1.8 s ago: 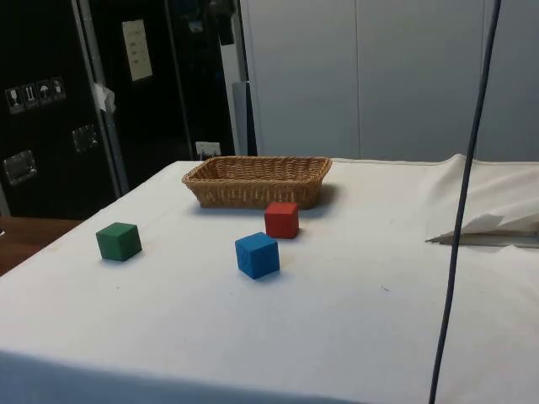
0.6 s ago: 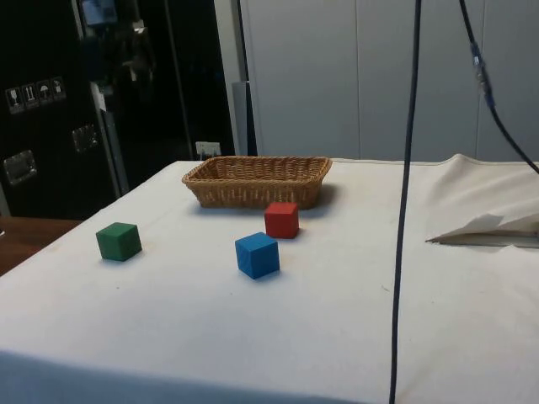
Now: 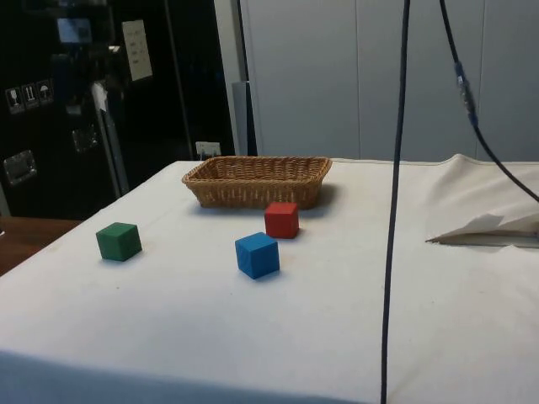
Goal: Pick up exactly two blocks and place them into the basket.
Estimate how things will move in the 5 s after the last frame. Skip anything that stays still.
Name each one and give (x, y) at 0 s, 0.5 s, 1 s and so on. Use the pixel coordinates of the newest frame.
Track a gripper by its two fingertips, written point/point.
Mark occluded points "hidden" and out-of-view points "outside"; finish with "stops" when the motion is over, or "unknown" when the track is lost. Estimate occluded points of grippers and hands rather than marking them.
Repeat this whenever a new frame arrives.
green block: (119, 242) (119, 242) (119, 242) (119, 242) (119, 242) (119, 242) (119, 241) (123, 237) (128, 217) (132, 198) (145, 179)
black robot gripper: (75, 114)/(115, 101) (80, 150)/(117, 135) (86, 186)/(118, 169) (90, 214)/(119, 194) (93, 232)/(122, 210) (96, 247)/(125, 224) (101, 250)/(127, 226) (110, 246)/(124, 229) (114, 226)/(129, 210) (119, 207)/(134, 192) (131, 187)/(147, 174)

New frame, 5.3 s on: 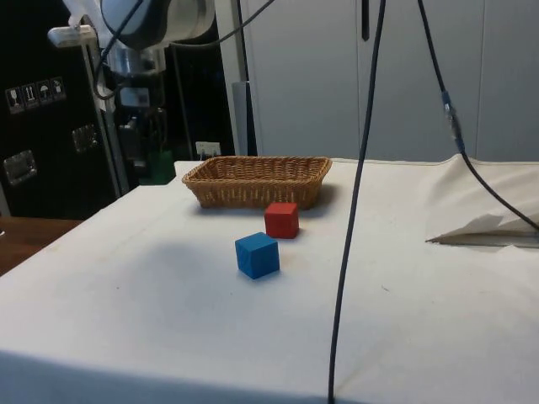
green block: (156, 167) (178, 161) (199, 155) (218, 149) (235, 144) (247, 162) (248, 178) stops
black robot gripper: (141, 175)/(157, 163) (166, 169)/(179, 157) (190, 162)/(201, 151) (210, 158)/(220, 147) (227, 154)/(236, 144) (240, 171)/(246, 159) (238, 179)/(248, 161) (238, 160)/(246, 145) (238, 141)/(244, 128) (238, 126)/(242, 115) (238, 123)/(240, 112)

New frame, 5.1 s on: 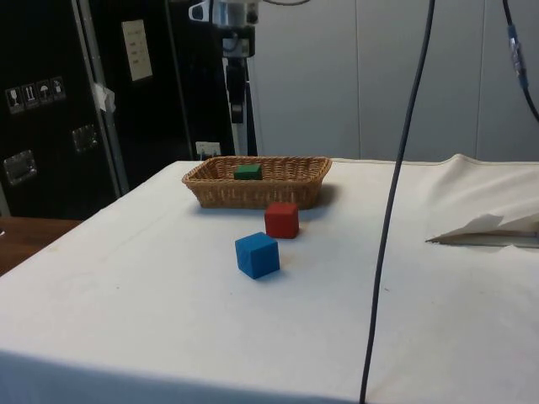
red block: (282, 220) (282, 220) (282, 220) (282, 220) (282, 220) (282, 220) (282, 220) (282, 220) (281, 221) (280, 221) (277, 208)
black robot gripper: (237, 122)/(240, 111) (240, 145)/(242, 130) (251, 161)/(253, 146) (262, 178)/(265, 162) (267, 184)/(275, 167) (270, 191)/(280, 173) (273, 197)/(286, 180) (275, 205)/(287, 189) (275, 214)/(285, 199) (275, 223)/(284, 210) (273, 210)/(281, 197)

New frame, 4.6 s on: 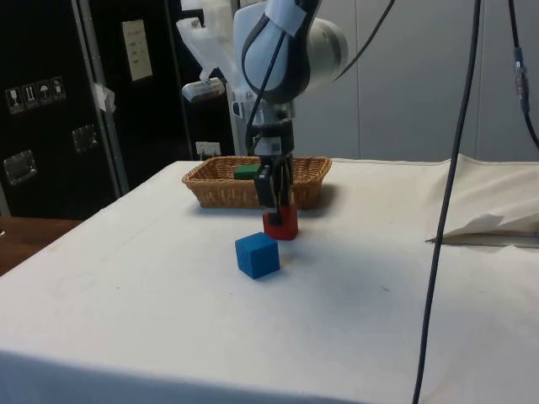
red block: (280, 221) (276, 205) (273, 184) (272, 164) (278, 151) (287, 167) (291, 175) stops
black robot gripper: (275, 223)/(284, 210) (272, 206)/(280, 193) (268, 184)/(277, 173) (267, 163)/(276, 153) (274, 150)/(283, 141) (283, 169)/(291, 159) (282, 173)/(295, 157) (279, 164)/(294, 146) (270, 149)/(286, 133) (258, 142)/(274, 127) (250, 141)/(268, 126)

